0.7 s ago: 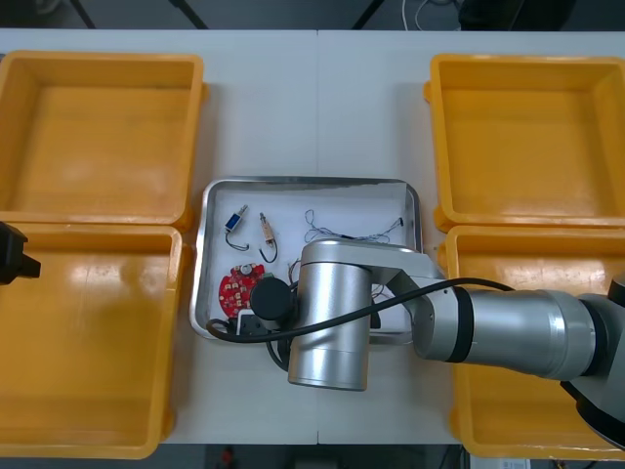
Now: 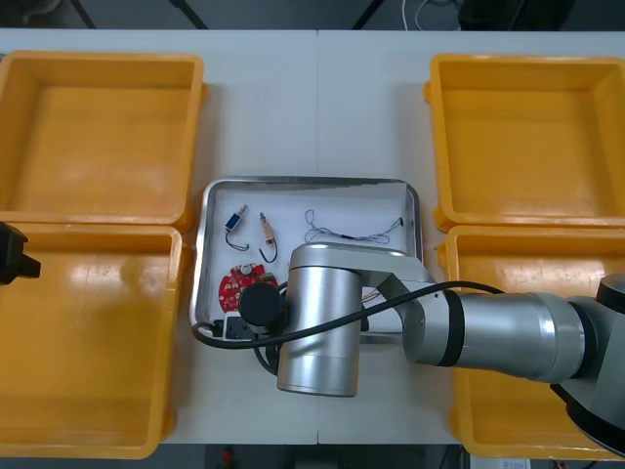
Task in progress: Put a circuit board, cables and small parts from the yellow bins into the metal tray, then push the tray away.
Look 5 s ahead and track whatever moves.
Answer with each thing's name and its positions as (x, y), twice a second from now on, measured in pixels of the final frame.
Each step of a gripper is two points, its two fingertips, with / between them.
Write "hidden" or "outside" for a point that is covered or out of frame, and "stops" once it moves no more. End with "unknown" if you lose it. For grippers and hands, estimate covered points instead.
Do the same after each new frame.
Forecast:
metal tray: (308, 259) (304, 247) (305, 222) (307, 195) (310, 168) (313, 140) (315, 123) (317, 108) stops
red circuit board: (248, 291) (245, 279) (247, 254) (250, 226) (253, 198) (259, 171) (262, 153) (265, 137) (268, 132) stops
small blue solenoid: (235, 226) (232, 214) (235, 192) (238, 168) (242, 144) (247, 118) (251, 101) (254, 87) stops
small tan solenoid: (268, 235) (264, 224) (266, 202) (270, 177) (273, 151) (277, 125) (280, 109) (284, 95) (285, 89) stops
thin blue cable: (352, 232) (348, 219) (348, 198) (350, 174) (353, 149) (354, 123) (356, 107) (358, 93) (360, 87) stops
multicoloured cable: (340, 288) (336, 276) (337, 252) (339, 225) (341, 197) (344, 169) hidden hidden hidden (351, 131) (351, 131)
robot's right gripper: (298, 343)/(299, 329) (294, 329)/(295, 318) (295, 290)/(296, 281) (302, 266)/(302, 258) (303, 236)/(303, 228) (307, 206)/(307, 199) (310, 185)/(310, 177) (314, 168)/(314, 161) (311, 164)/(312, 157) (320, 181)/(317, 152) (307, 185)/(312, 154)

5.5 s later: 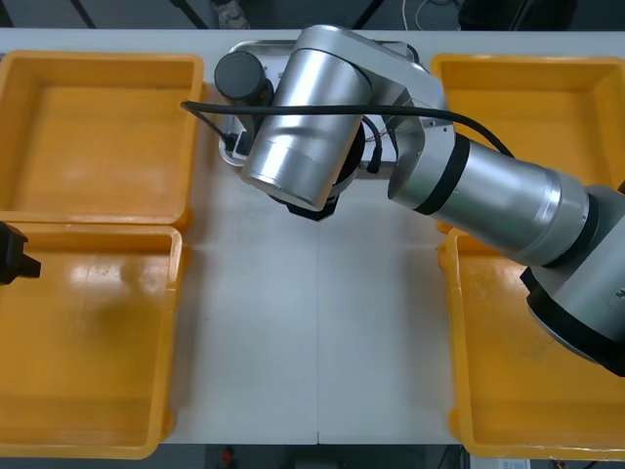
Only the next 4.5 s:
robot's right gripper: (315, 199)/(326, 167) (352, 205)/(378, 180) (446, 205)/(476, 190) (554, 235)/(589, 229) (605, 282)/outside (611, 282)/outside (608, 280)/outside stops

